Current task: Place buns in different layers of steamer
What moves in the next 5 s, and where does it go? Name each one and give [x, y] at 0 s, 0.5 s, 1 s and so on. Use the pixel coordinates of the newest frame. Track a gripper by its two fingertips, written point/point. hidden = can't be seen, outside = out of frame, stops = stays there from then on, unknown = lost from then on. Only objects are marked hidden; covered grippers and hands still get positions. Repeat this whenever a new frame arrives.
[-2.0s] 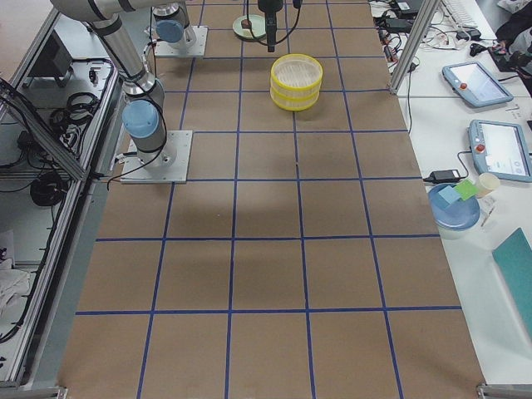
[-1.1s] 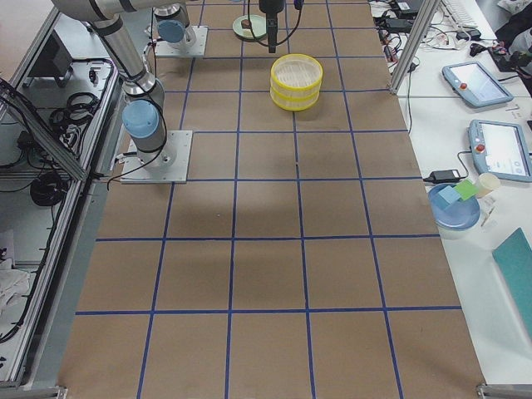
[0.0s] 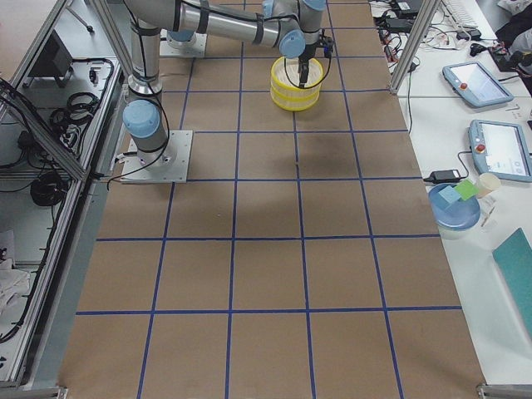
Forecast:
yellow upper steamer layer: [296, 76] [296, 76] [295, 75] [288, 68] [275, 47] [265, 32] stops
robot's left gripper: outside [257, 9]/[254, 14] [257, 21]/[254, 24] [255, 28]/[252, 30] [253, 32]/[250, 33] [250, 34]/[248, 35] [249, 34]/[247, 36] [251, 33]/[250, 33] [257, 23]/[257, 23] [269, 18]/[269, 19] [289, 26]/[289, 27]
robot's right gripper: [300, 74]/[301, 88] [298, 86]/[298, 99] [294, 93]/[294, 97] [288, 81]/[288, 82] [275, 52]/[275, 53] [268, 50]/[268, 51] stops

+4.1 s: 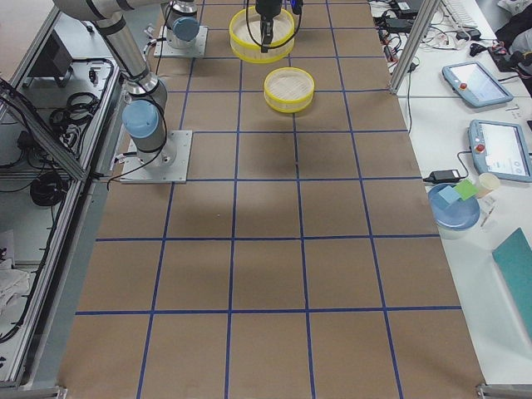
yellow upper steamer layer: [262, 35] [262, 35] [262, 35] [262, 35] [262, 35] [262, 36] [262, 36] [267, 36] [279, 50] [291, 64] [296, 72]
white bun: hidden hidden hidden [299, 42] [296, 55] [294, 67] [292, 78] [292, 78] hidden hidden hidden
robot's left gripper: [258, 22]/[258, 22] [272, 19]/[272, 19] [291, 28]/[291, 28] [297, 45]/[297, 45] [293, 62]/[293, 62] [290, 68]/[291, 68] [294, 57]/[297, 58] [291, 31]/[293, 37] [274, 11]/[274, 17] [258, 10]/[257, 16] [254, 16]/[251, 21]
robot's right gripper: [264, 52]/[265, 53] [264, 52]/[265, 53] [264, 52]/[265, 53] [265, 52]/[265, 53] [264, 52]/[264, 54] [264, 52]/[264, 54] [264, 53]/[264, 54] [267, 53]/[267, 54] [284, 63]/[284, 64] [292, 79]/[292, 80] [291, 88]/[291, 89]

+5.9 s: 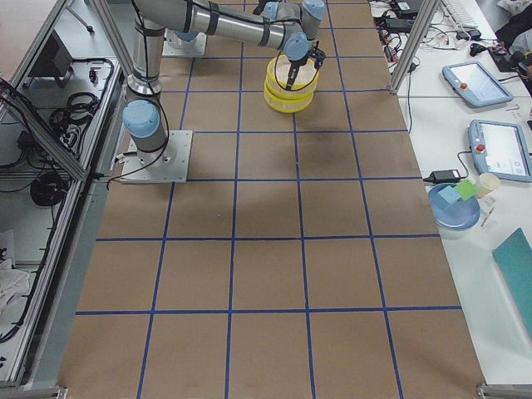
brown bun: hidden hidden hidden hidden hidden hidden [264, 13] [276, 21] [288, 30] [299, 39] [302, 52]
robot's left gripper: [250, 24]/[247, 29] [250, 25]/[247, 29] [250, 27]/[246, 30] [251, 28]/[249, 31] [254, 32]/[253, 33] [262, 22]/[262, 22] [268, 18]/[268, 19] [281, 15]/[281, 16] [295, 25]/[295, 25] [303, 40]/[304, 40] [301, 58]/[302, 58]
robot's right gripper: [288, 90]/[288, 91] [287, 91]/[287, 92] [286, 90]/[285, 95] [291, 67]/[289, 80] [288, 32]/[285, 47] [281, 27]/[280, 44] [273, 29]/[274, 45] [272, 30]/[273, 46] stops

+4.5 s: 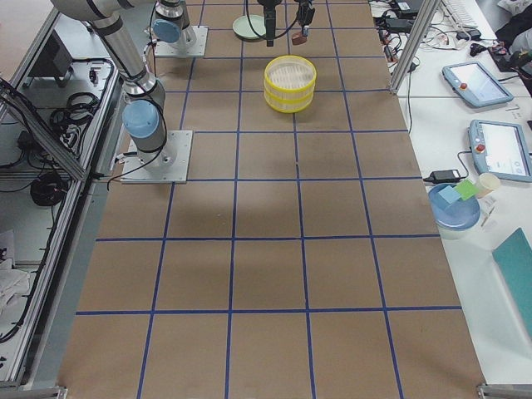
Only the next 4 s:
brown bun: [299, 38] [302, 51] [304, 65] [305, 72] stops
robot's left gripper: [303, 39]/[304, 39] [301, 57]/[302, 57] [300, 52]/[306, 53] [302, 45]/[310, 47] [303, 26]/[309, 30] outside/[297, 5] outside outside outside

